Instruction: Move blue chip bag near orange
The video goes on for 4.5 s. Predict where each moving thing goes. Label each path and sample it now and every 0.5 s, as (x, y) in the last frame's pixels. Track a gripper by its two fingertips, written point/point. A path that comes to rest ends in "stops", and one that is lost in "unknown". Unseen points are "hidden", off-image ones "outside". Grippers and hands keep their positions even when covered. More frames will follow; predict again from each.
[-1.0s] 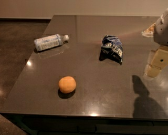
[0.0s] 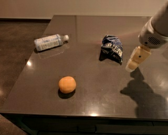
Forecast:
blue chip bag: (112, 49) (112, 49) (112, 49) (112, 49) (111, 47) (108, 48) (104, 52) (99, 56) (93, 63) (94, 66)
robot gripper: (128, 70)/(130, 62) (120, 66)/(123, 57) (116, 63)/(119, 53) (112, 61)/(116, 50) (111, 57)/(114, 50) (110, 55)/(111, 51) (108, 58)/(108, 53) (105, 62)/(106, 57) (102, 68)/(102, 62) (103, 71)/(102, 65)

